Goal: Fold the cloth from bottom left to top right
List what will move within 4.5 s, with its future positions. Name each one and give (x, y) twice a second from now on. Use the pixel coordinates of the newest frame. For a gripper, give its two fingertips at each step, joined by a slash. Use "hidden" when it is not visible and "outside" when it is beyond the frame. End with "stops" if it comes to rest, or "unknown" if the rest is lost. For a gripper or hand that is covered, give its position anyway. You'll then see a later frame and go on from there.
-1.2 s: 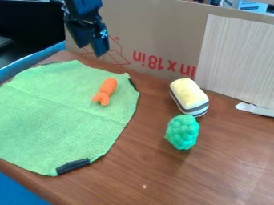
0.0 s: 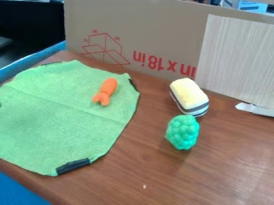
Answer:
green cloth: (58, 113) (58, 113) (58, 113) (58, 113) (55, 113) (53, 114) (56, 114) (67, 116) (78, 113) (90, 109)
black robot gripper: outside outside outside outside outside outside outside (60, 92)/(66, 92) (87, 86)/(94, 86) (112, 84)/(120, 84)

